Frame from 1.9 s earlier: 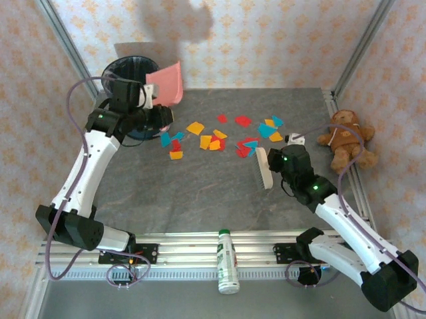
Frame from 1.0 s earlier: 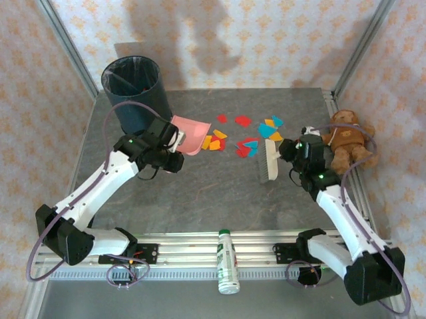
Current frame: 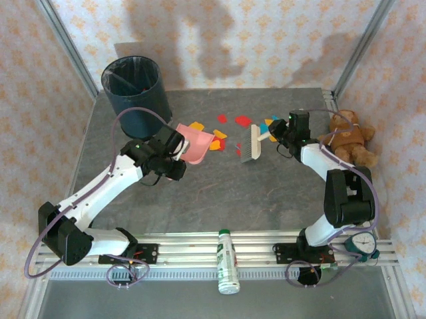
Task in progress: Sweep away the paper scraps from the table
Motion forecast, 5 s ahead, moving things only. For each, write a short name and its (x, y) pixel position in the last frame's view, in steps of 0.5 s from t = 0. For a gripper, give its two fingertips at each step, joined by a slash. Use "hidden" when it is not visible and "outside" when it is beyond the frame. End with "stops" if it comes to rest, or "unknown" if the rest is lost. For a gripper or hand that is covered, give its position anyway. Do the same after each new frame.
pink dustpan: (192, 146) (202, 157) (212, 169) (222, 180) (227, 184) (233, 187) (237, 185) (240, 184) (242, 182) stops
beige hand brush: (255, 142) (267, 147) (279, 153) (290, 159) (290, 158) (290, 158) (284, 157) (278, 158) (269, 161) (263, 165) (269, 164)
red paper scrap: (248, 142) (252, 148) (256, 154) (260, 160) (260, 160) (260, 160) (260, 160) (260, 160) (255, 163) hidden hidden
red paper scrap: (243, 152) (248, 159) (252, 167) (257, 174) (257, 174) (257, 174) (257, 174) (257, 174) (255, 176) (244, 183) (237, 186)
blue paper scrap: hidden hidden hidden (265, 164) (265, 164) (265, 164) (265, 164) (265, 164) (261, 167) (251, 176) (244, 180)
blue paper scrap: hidden hidden hidden (268, 174) (268, 174) (268, 174) (268, 174) (268, 174) (265, 175) (254, 181) (246, 183)
robot's left gripper: (176, 169)/(181, 171) (181, 175)/(186, 178) (190, 180)/(194, 183) (198, 191)/(201, 194) (208, 192)/(210, 196) (210, 193)/(212, 198) (214, 192)/(217, 196) (216, 191)/(219, 195) stops
robot's right gripper: (272, 126)/(275, 129) (283, 136)/(286, 139) (284, 137)/(288, 140) (300, 142)/(305, 144) (302, 139)/(308, 140) (291, 139)/(297, 140) (285, 138)/(290, 139) (278, 140)/(283, 140) (268, 144)/(273, 144) (262, 147)/(267, 147) (272, 144)/(277, 145)

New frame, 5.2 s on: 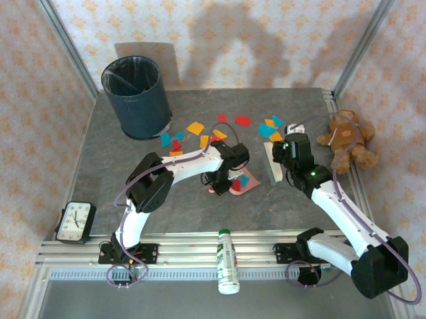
pink dustpan: (239, 179) (234, 175) (233, 176) (231, 176) (230, 177) (231, 178) (231, 179) (234, 177) stops
beige hand brush: (274, 162) (290, 158) (289, 130) (282, 117) (277, 124) (271, 139) (265, 148) (261, 152) (257, 157) stops
blue paper scrap: (242, 179) (238, 174) (236, 175) (234, 175) (234, 176) (235, 177) (235, 178) (238, 176) (235, 176) stops
blue paper scrap: (244, 182) (239, 177) (237, 178) (236, 178) (236, 179) (237, 180) stops
large blue paper scrap: (266, 130) (266, 130) (266, 130) (266, 130) (265, 132) (258, 146) (250, 157) (246, 162) (243, 166) stops
blue paper scrap: (278, 121) (278, 121) (278, 121) (278, 121) hidden hidden (256, 149) (253, 153) hidden hidden hidden
orange paper scrap: (270, 124) (270, 124) (270, 124) (270, 124) (269, 126) (262, 140) (253, 151) (249, 157) hidden hidden hidden
orange paper scrap: (276, 137) (276, 137) (276, 137) (276, 137) (275, 139) (268, 150) (262, 159) (257, 163) (248, 173) (245, 175) (245, 176)
robot's right gripper: (279, 143)/(284, 144) (293, 136)/(299, 138) (294, 110)/(299, 110) (278, 100)/(283, 99) (271, 108)/(275, 107) (262, 123)/(267, 121) (261, 131)/(266, 130) (259, 135)/(264, 134) (255, 139)/(260, 138) (261, 141)/(266, 141) (271, 138)/(276, 138)

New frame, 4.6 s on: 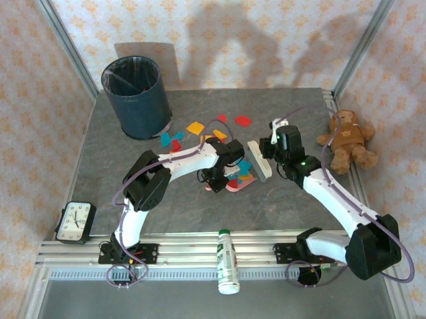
pink dustpan: (235, 176) (235, 176) (236, 177) (235, 176) (235, 176) (235, 176) (227, 158) (212, 129) (190, 94) (174, 77) (161, 66)
red paper scrap: (232, 183) (232, 183) (232, 183) (232, 183) (232, 183) (232, 182) (224, 165) (211, 137) (192, 104) (178, 83) (166, 72)
blue paper scrap: (234, 177) (234, 177) (234, 177) (233, 177) (232, 177) (232, 176) (223, 159) (207, 131) (187, 98) (171, 80) (159, 70)
large blue paper scrap: (242, 167) (242, 168) (242, 168) (241, 168) (239, 169) (237, 169) (228, 151) (213, 122) (190, 87) (172, 68) (158, 60)
orange paper scrap: (245, 175) (245, 176) (246, 176) (245, 176) (244, 176) (242, 176) (235, 157) (221, 127) (201, 90) (184, 69) (169, 59)
robot's left gripper: (213, 186)/(216, 189) (213, 186)/(216, 190) (213, 186)/(216, 190) (214, 186)/(217, 190) (213, 187)/(216, 190) (212, 186)/(215, 190) (207, 172)/(210, 176) (192, 148)/(196, 151) (175, 118)/(180, 120) (166, 102)/(171, 103) (158, 93)/(163, 92)
robot's right gripper: (263, 140)/(268, 140) (270, 138)/(275, 138) (255, 138)/(260, 137) (247, 141)/(252, 140) (247, 142)/(252, 141) (260, 138)/(265, 138) (269, 139)/(275, 139) (268, 142)/(274, 142) (267, 144)/(272, 144) (266, 146)/(271, 146) (264, 147)/(269, 147)

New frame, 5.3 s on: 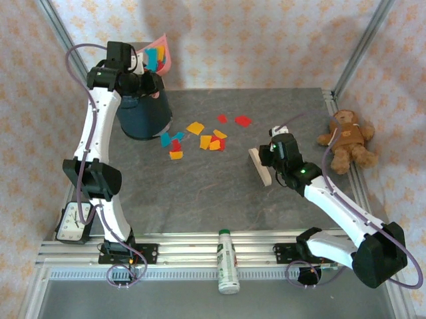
pink dustpan: (154, 60) (150, 56) (146, 56) (142, 52) (140, 52) (137, 52) (134, 52) (141, 70) (152, 90) (163, 105) (162, 106)
beige hand brush: (262, 165) (262, 165) (262, 165) (262, 165) (261, 166) (261, 166) (260, 166) (256, 162) (246, 150) (237, 137) (238, 139)
blue paper scrap: (152, 65) (146, 63) (141, 65) (139, 61) hidden hidden hidden hidden hidden hidden hidden
large blue paper scrap: (151, 56) (144, 58) (141, 62) (139, 58) hidden hidden hidden hidden hidden hidden hidden
orange paper scrap: (160, 53) (150, 52) (144, 56) (138, 50) hidden hidden hidden hidden hidden hidden hidden
robot's left gripper: (157, 88)/(161, 86) (157, 83)/(160, 80) (157, 82)/(159, 78) (157, 75)/(157, 71) (155, 70)/(154, 65) (154, 70)/(152, 65) (151, 64)/(148, 60) (150, 78)/(149, 74) (157, 117)/(161, 114) (163, 135)/(167, 134) (161, 134)/(165, 133)
robot's right gripper: (264, 147)/(269, 147) (264, 148)/(269, 147) (264, 148)/(269, 148) (263, 148)/(269, 148) (263, 148)/(268, 148) (263, 148)/(268, 148) (263, 148)/(268, 148) (263, 147)/(268, 147) (261, 136)/(266, 138) (247, 113)/(251, 115) (235, 112)/(238, 115)

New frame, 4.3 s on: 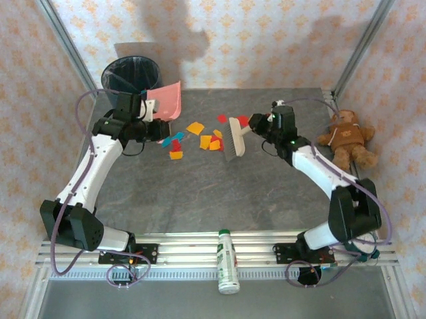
pink dustpan: (163, 105) (162, 106) (162, 106) (161, 107) (161, 107) (162, 108) (162, 108) (162, 108) (165, 110) (175, 126) (198, 154)
beige hand brush: (236, 137) (238, 138) (239, 140) (242, 141) (252, 138) (246, 119) (248, 111) (253, 126) (256, 135) (261, 130) (279, 131)
orange paper scrap: (206, 142) (211, 144) (217, 146) (224, 148) (239, 153) stops
orange paper scrap: (220, 134) hidden hidden hidden hidden (252, 146) (252, 146) (252, 146) hidden hidden (252, 147)
orange paper scrap: (214, 146) hidden hidden hidden (249, 159) stops
red paper scrap: (218, 143) hidden hidden hidden (254, 157) stops
red paper scrap: (243, 121) (243, 121) (243, 121) (243, 121) (243, 121) hidden hidden (246, 132) hidden (250, 142) (250, 142)
robot's left gripper: (164, 132)/(168, 131) (161, 134)/(166, 133) (161, 133)/(165, 133) (160, 133)/(165, 133) (160, 133)/(165, 133) (161, 134)/(166, 133) (161, 134)/(166, 133) (161, 134)/(166, 133) (162, 134)/(167, 134) (168, 150)/(173, 151) (182, 175)/(186, 178)
robot's right gripper: (252, 119)/(256, 121) (237, 112)/(240, 114) (237, 118)/(240, 120) (258, 125)/(262, 128) (268, 121)/(271, 124) (265, 104)/(268, 107) (267, 98)/(269, 101) (272, 113)/(274, 117) (277, 124)/(280, 128) (279, 111)/(283, 115) (289, 114)/(294, 115)

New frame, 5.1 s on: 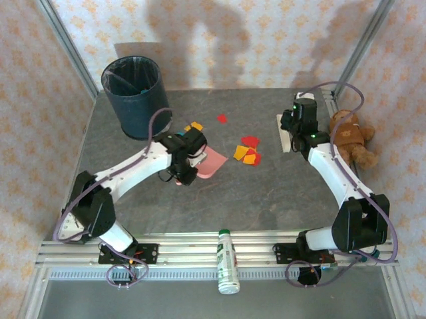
pink dustpan: (206, 162) (213, 165) (220, 168) (227, 170) (230, 167) (230, 166) (226, 169) stops
beige hand brush: (285, 132) (276, 135) (268, 139) (260, 142) (256, 145) (249, 149) (249, 146) (254, 142) (252, 139) (246, 142) (241, 149)
orange paper scrap: (240, 152) (240, 152) (240, 152) (240, 152) (240, 152) (233, 161) (232, 159) (231, 157) (231, 157) (230, 156) hidden
orange paper scrap: (252, 147) (252, 147) (252, 147) (251, 147) (249, 150) (240, 155) (236, 158) (235, 158) (235, 158) hidden hidden
orange paper scrap: (249, 159) (249, 159) (249, 159) (249, 160) (247, 161) (242, 167) (234, 168) stops
red paper scrap: (254, 157) (254, 157) (254, 157) (253, 157) (251, 158) (243, 163) (237, 167) (235, 167) stops
red paper scrap: (250, 142) (250, 142) (250, 142) (249, 142) (245, 143) (237, 149) (235, 151) (235, 150) (236, 150) (234, 151) (230, 160)
robot's left gripper: (184, 177)/(188, 180) (195, 184)/(197, 188) (200, 181)/(203, 185) (204, 177)/(207, 181) (208, 174)/(211, 177) (207, 174)/(210, 177) (205, 176)/(208, 180) (201, 179)/(204, 182) (202, 179)/(206, 182) stops
robot's right gripper: (289, 114)/(294, 115) (278, 116)/(283, 116) (266, 121)/(272, 120) (256, 124)/(261, 123) (250, 127)/(255, 126) (244, 129)/(249, 128) (248, 128)/(253, 128) (258, 123)/(263, 123) (253, 119)/(258, 118) (241, 125)/(246, 123) (236, 130)/(241, 128)

